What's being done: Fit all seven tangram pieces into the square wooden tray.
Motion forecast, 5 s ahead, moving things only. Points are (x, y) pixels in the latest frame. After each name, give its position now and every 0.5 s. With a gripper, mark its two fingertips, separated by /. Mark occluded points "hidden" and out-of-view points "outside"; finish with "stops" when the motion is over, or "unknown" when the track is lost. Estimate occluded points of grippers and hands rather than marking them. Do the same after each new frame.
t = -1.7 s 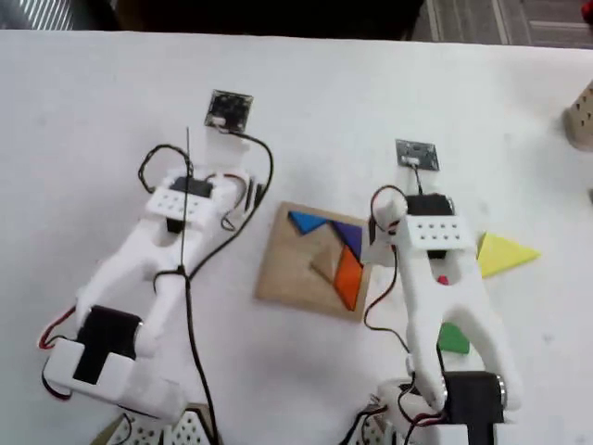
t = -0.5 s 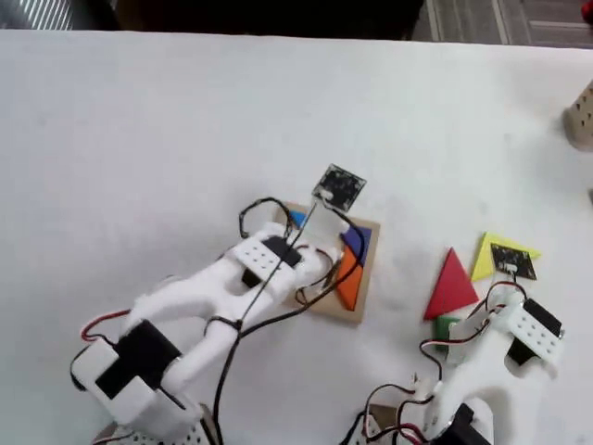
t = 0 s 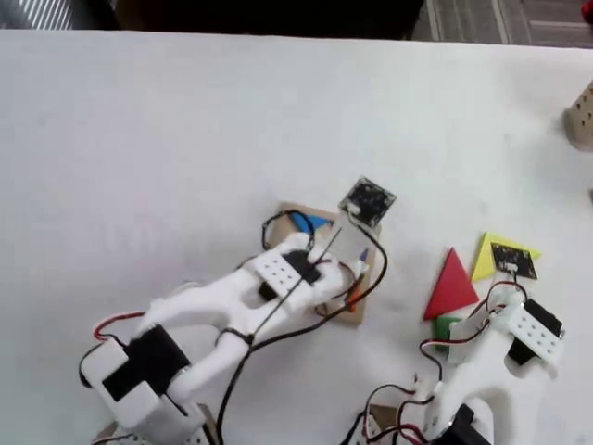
green square: (452, 335) (452, 335) (452, 335) (452, 335) (452, 335) (452, 335) (451, 332) (450, 331) (450, 329) (450, 319) (449, 306)
left gripper: (332, 277)/(325, 270) (328, 304)/(321, 297) (324, 297)/(318, 289) (327, 279)/(321, 272) (330, 275)/(323, 268) (317, 261)/(306, 256) (305, 230)/(286, 225) (300, 217)/(278, 213) (300, 217)/(278, 213) (289, 212)/(268, 209) (272, 203)/(250, 202)
right gripper: (451, 347)/(465, 357) (450, 347)/(464, 357) (449, 347)/(464, 357) (449, 347)/(464, 357) (449, 347)/(464, 357) (449, 347)/(464, 357) (437, 335)/(470, 343) (430, 331)/(472, 337) (430, 329)/(469, 335) (431, 318)/(467, 324) (432, 304)/(467, 309)

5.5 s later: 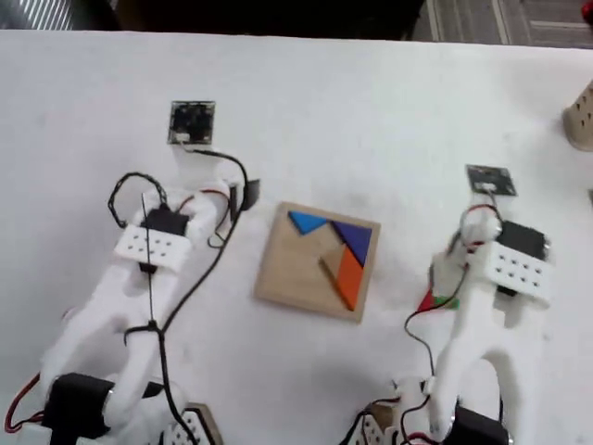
green square: (448, 293) hidden hidden hidden (313, 248) (313, 248) (313, 248) (313, 248) (314, 247) (316, 246) (318, 243)
left gripper: (254, 194)/(233, 196) (242, 179)/(223, 182) (233, 167)/(215, 169) (233, 167)/(216, 169) (236, 169)/(219, 171) (249, 190)/(239, 189) (282, 235)/(273, 231) (311, 275)/(303, 268) (309, 268)/(300, 261) (307, 254)/(299, 248) (309, 245)/(301, 239)
right gripper: (433, 289)/(466, 295) (342, 259)/(374, 251) (306, 261)/(336, 243) (310, 263)/(340, 243) (345, 261)/(379, 246) (403, 317)/(437, 318) (417, 331)/(451, 335) stops

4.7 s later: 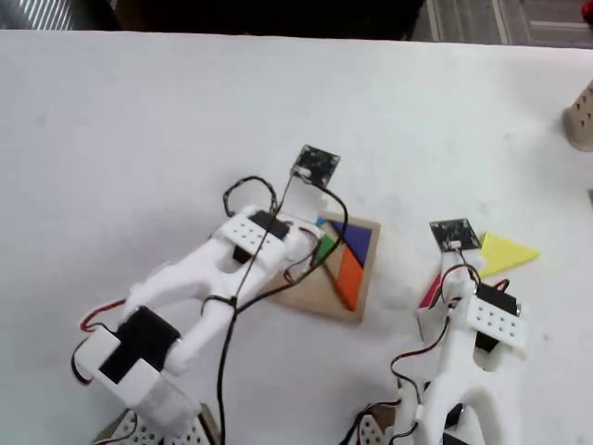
square wooden tray: (319, 261) (319, 261) (319, 261) (319, 261) (319, 260) (319, 260) (319, 260) (322, 260) (326, 260) (330, 257) (332, 256)
small blue triangle: (307, 222) (307, 222) (307, 222) (307, 221) (307, 220) (308, 220) (308, 220) hidden hidden (318, 217) (318, 217)
purple triangle: (355, 237) (355, 237) (355, 237) (355, 237) (355, 237) (355, 236) (355, 236) (359, 237) (364, 237) (366, 233) (367, 231)
orange parallelogram: (349, 276) (349, 276) (349, 276) (349, 276) (349, 276) (349, 275) (349, 275) (353, 276) (357, 276) (362, 272) (364, 270)
green square: (316, 246) (319, 242) hidden hidden hidden hidden (322, 237) (330, 236) (335, 235) stops
left gripper: (305, 248)/(296, 241) (312, 243)/(304, 237) (325, 279)/(317, 272) (326, 277)/(318, 270) (323, 266)/(315, 259) (315, 256)/(306, 249) (302, 246)/(294, 239) (324, 242)/(316, 235) (328, 244)/(320, 237) (335, 262)/(328, 255) (338, 269)/(331, 261)

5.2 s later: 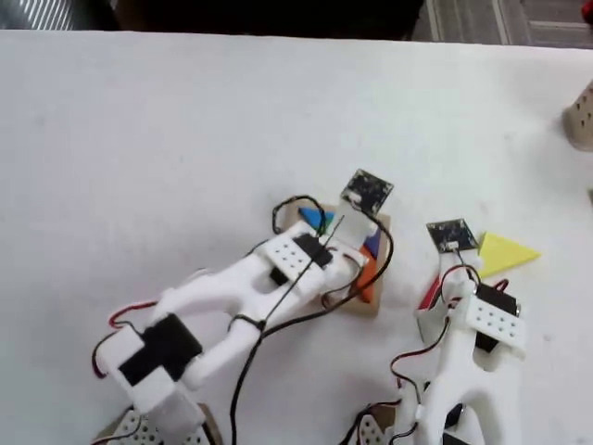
left gripper: (338, 268)/(331, 261) (353, 296)/(347, 287) (353, 298)/(347, 289) (296, 222)/(286, 218) (303, 221)/(293, 217) (322, 226)/(313, 221) (331, 234)/(322, 229) (303, 216)/(295, 212) (275, 199)/(267, 196) (261, 188)/(252, 187) (267, 188)/(256, 187)
right gripper: (421, 334)/(454, 339) (421, 334)/(454, 339) (421, 334)/(454, 339) (421, 334)/(454, 339) (421, 334)/(454, 339) (421, 334)/(454, 339) (424, 330)/(457, 336) (439, 312)/(472, 321) (454, 294)/(487, 305) (459, 283)/(492, 295) (449, 281)/(482, 292)

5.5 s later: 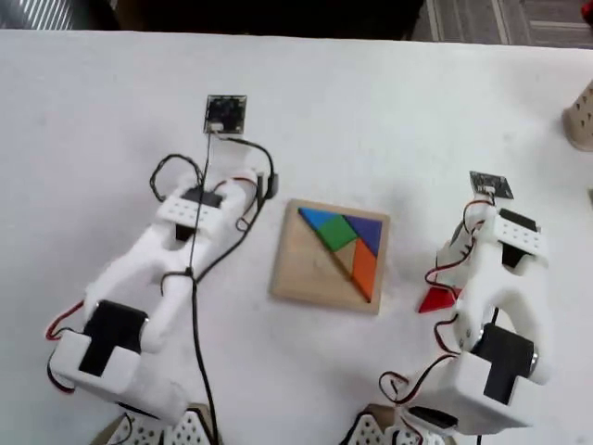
large red triangle: (450, 286) (449, 283) (448, 281) (447, 279) (444, 279) (439, 278) (439, 273) (436, 263) (381, 254) (319, 250) (313, 254)
left gripper: (273, 188)/(259, 187) (274, 188)/(260, 187) (275, 188)/(261, 187) (275, 188)/(261, 187) (275, 188)/(261, 187) (275, 188)/(261, 187) (269, 189)/(256, 188) (258, 191)/(245, 190) (246, 184)/(233, 185) (241, 181)/(228, 182) (241, 181)/(228, 182)
right gripper: (439, 279)/(473, 289) (437, 276)/(470, 289) (434, 272)/(468, 288) (432, 269)/(466, 287) (425, 271)/(458, 287) (417, 274)/(446, 286) (424, 268)/(444, 275) (422, 255)/(443, 260) (368, 247)/(389, 250) (302, 245)/(328, 245) (284, 244)/(327, 246)

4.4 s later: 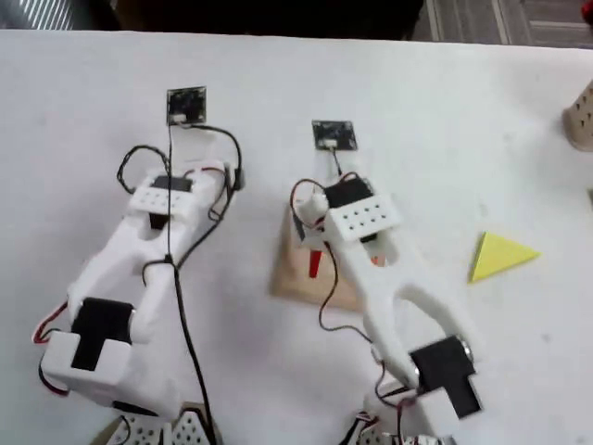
left gripper: (241, 181)/(228, 182) (241, 181)/(228, 182) (241, 181)/(228, 182) (270, 205)/(258, 203) (326, 257)/(317, 250) (352, 281)/(345, 274) (340, 273)/(333, 266) (329, 279)/(322, 272) (337, 299)/(329, 292) (336, 281)/(329, 274) (349, 272)/(342, 264)
right gripper: (308, 244)/(329, 244) (282, 248)/(324, 250) (296, 225)/(335, 227) (388, 255)/(420, 259) (430, 295)/(455, 302) (435, 298)/(459, 306) stops

